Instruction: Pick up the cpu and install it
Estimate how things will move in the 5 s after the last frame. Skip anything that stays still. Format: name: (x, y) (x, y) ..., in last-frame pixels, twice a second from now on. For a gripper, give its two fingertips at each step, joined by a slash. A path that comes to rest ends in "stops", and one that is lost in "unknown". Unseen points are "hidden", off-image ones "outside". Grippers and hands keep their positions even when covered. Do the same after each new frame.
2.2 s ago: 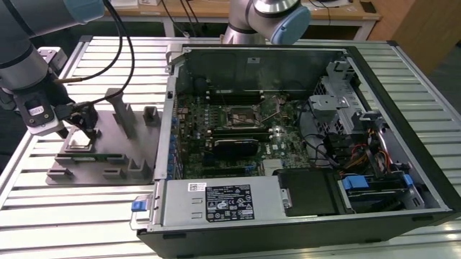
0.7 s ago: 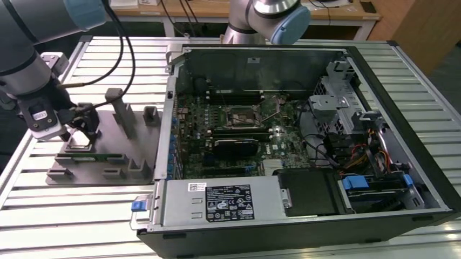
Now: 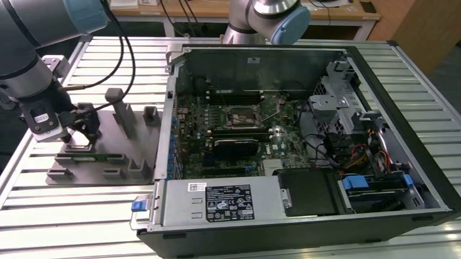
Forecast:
square silver CPU: (81, 140) (81, 140) (81, 140) (81, 140) (81, 140) (79, 137) (77, 134) (74, 131) (71, 127) (68, 124) (66, 120)
gripper: (96, 142)/(73, 141) (96, 142)/(73, 142) (96, 142)/(74, 142) (95, 143)/(76, 142) (95, 143)/(76, 142) (94, 141)/(75, 141) (92, 138)/(73, 138) (90, 135)/(70, 135) (87, 132)/(67, 132) (85, 129)/(65, 129) (83, 126)/(62, 126)

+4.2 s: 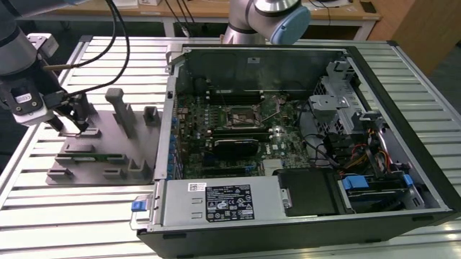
square silver CPU: (70, 126) (67, 123) (65, 119) (62, 116) (59, 112) (57, 109) (54, 106) (51, 102) (47, 97) (43, 93) (40, 89)
gripper: (86, 131)/(66, 130) (84, 128)/(64, 128) (82, 125)/(61, 125) (80, 122)/(59, 121) (78, 119)/(56, 118) (75, 115)/(54, 115) (73, 112)/(50, 111) (70, 108)/(47, 107) (67, 103)/(44, 103) (64, 99)/(41, 99) (62, 95)/(37, 95)

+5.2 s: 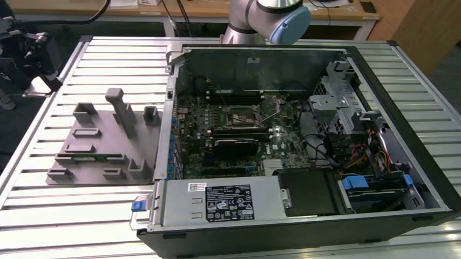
square silver CPU: (38, 87) (34, 82) (30, 77) (26, 72) (22, 67) (19, 62) (17, 59) (20, 58) (28, 58) (36, 58) (44, 58)
gripper: (60, 94)/(36, 93) (57, 89)/(33, 89) (54, 84)/(29, 84) (51, 80)/(25, 79) (48, 75)/(22, 74) (45, 70)/(18, 70) (43, 68)/(16, 68) (46, 68)/(19, 68) (53, 68)/(26, 68) (61, 68)/(34, 68) (68, 68)/(41, 68)

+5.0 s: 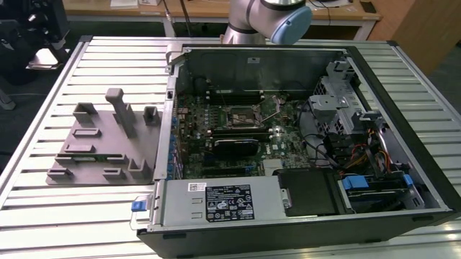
square silver CPU: (44, 58) (56, 58) (68, 58) (80, 58) (92, 58) (104, 58) (115, 58) (126, 58) (137, 59) (147, 60) (157, 61)
gripper: (68, 68)/(41, 68) (77, 68)/(50, 68) (88, 68)/(61, 68) (101, 68)/(74, 68) (113, 68)/(87, 68) (124, 68)/(98, 68) (134, 68)/(108, 68) (145, 68)/(119, 68) (156, 69)/(130, 68) (166, 70)/(140, 69) (174, 72)/(149, 71)

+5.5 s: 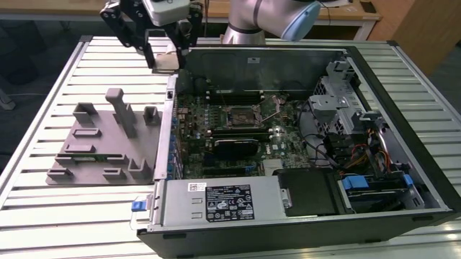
square silver CPU: (166, 63) (175, 65) (185, 67) (194, 70) (202, 72) (210, 74) (218, 76) (225, 79) (231, 82) (234, 86) (237, 89)
gripper: (182, 73)/(157, 73) (191, 75)/(166, 75) (199, 77)/(175, 77) (208, 79)/(183, 79) (215, 81)/(191, 81) (223, 83)/(199, 83) (230, 85)/(207, 85) (238, 88)/(214, 87) (242, 91)/(220, 90) (245, 94)/(222, 94) (247, 97)/(225, 97)

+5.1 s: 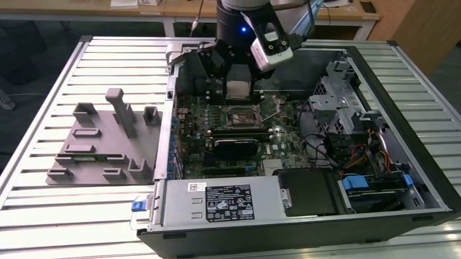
square silver CPU: (238, 90) (240, 93) (242, 96) (243, 98) (244, 101) (245, 103) (244, 104) (246, 105) stops
gripper: (248, 98)/(226, 97) (250, 101)/(228, 100) (252, 103)/(230, 103) (253, 105)/(232, 105) (254, 107)/(233, 107) (253, 109)/(233, 109) (252, 109)/(232, 110) (253, 110)/(234, 111) stops

